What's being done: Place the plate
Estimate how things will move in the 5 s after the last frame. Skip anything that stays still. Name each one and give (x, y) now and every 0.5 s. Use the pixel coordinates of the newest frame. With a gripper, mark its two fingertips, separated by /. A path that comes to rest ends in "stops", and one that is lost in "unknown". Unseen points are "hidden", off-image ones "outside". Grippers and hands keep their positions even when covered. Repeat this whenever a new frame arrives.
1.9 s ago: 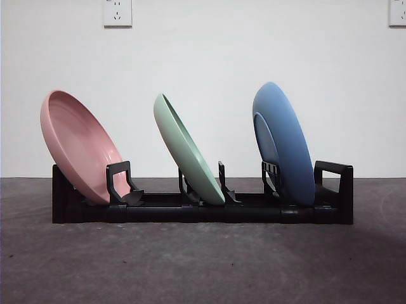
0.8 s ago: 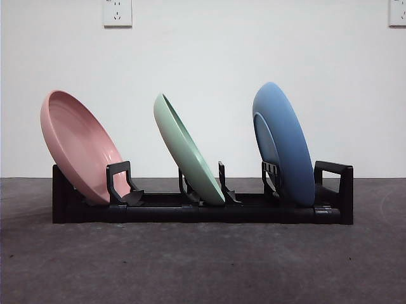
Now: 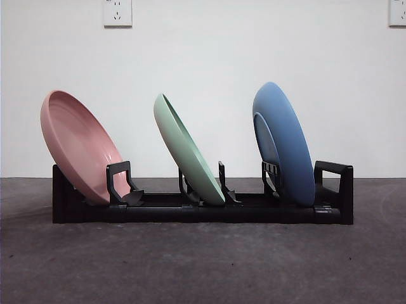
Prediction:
blue plate: (284, 144) (284, 144) (284, 144) (284, 144) (279, 74) (321, 42) (290, 94) (230, 170) (190, 235) (185, 255) (185, 255)
right gripper: outside outside (259, 71)/(284, 93) (259, 89)/(270, 96) outside outside outside (206, 169)/(211, 162) (162, 266)/(176, 245) (155, 166)/(196, 160) outside

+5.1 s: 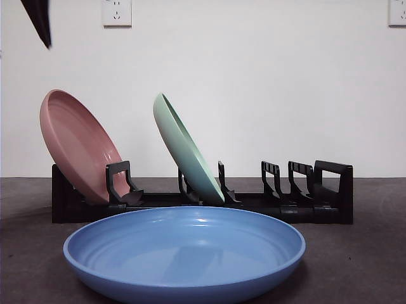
pink plate: (84, 148) (84, 148) (84, 148) (68, 108) (57, 65) (57, 71) (117, 165) (170, 226) (182, 242) stops
left gripper: (0, 56)/(49, 48) (28, 87)/(73, 95) (44, 100)/(64, 104) (31, 64)/(36, 67) (13, 22)/(17, 24) outside (41, 166)/(51, 165) (75, 205)/(85, 207) (41, 179)/(89, 171) outside outside

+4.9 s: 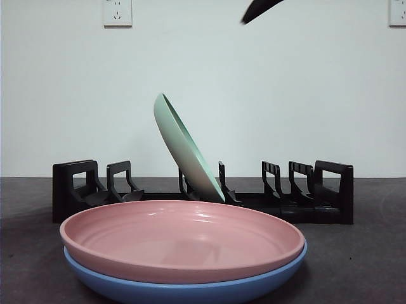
green plate: (187, 150) (187, 150) (187, 149) (184, 97) (207, 17) (212, 50) (174, 145) (176, 213) (181, 235) stops
right gripper: (219, 0)/(243, 23) (147, 82)/(176, 101) (150, 98)/(163, 103) (154, 47)/(160, 46) outside (178, 6)/(181, 3) (140, 141)/(146, 135) (141, 262)/(159, 218) (191, 150)/(220, 126) (232, 18)/(266, 22) outside

